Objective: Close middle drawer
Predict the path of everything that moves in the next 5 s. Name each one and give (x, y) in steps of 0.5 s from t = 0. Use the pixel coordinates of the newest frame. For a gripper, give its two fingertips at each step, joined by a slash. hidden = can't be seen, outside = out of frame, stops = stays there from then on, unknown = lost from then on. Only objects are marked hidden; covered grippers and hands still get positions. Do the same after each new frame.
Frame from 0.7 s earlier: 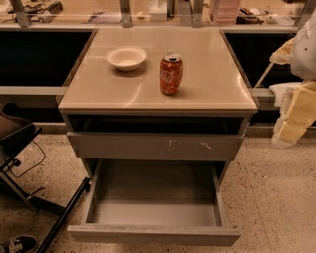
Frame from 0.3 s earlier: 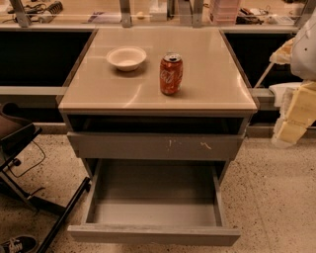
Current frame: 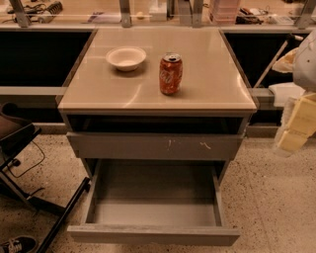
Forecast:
gripper: (281, 153)/(274, 67) (267, 191)/(268, 105) (256, 232)/(262, 149) (252, 246)/(261, 161) outside outside outside outside outside outside outside

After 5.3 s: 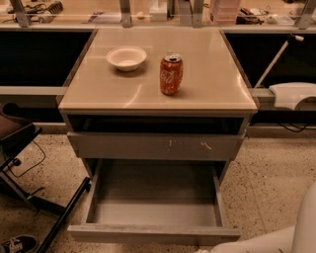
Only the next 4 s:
gray drawer: (155, 203) (155, 199) (155, 193) (155, 188) (155, 186) (155, 182) (155, 178) (155, 175) (155, 171)
gripper: (170, 251)/(199, 251) (163, 251)/(192, 242) (155, 251)/(185, 230) (146, 251)/(178, 217) (144, 251)/(176, 209) (143, 246)/(174, 205) (134, 232)/(165, 195) (121, 214)/(151, 181) (108, 195)/(137, 167)

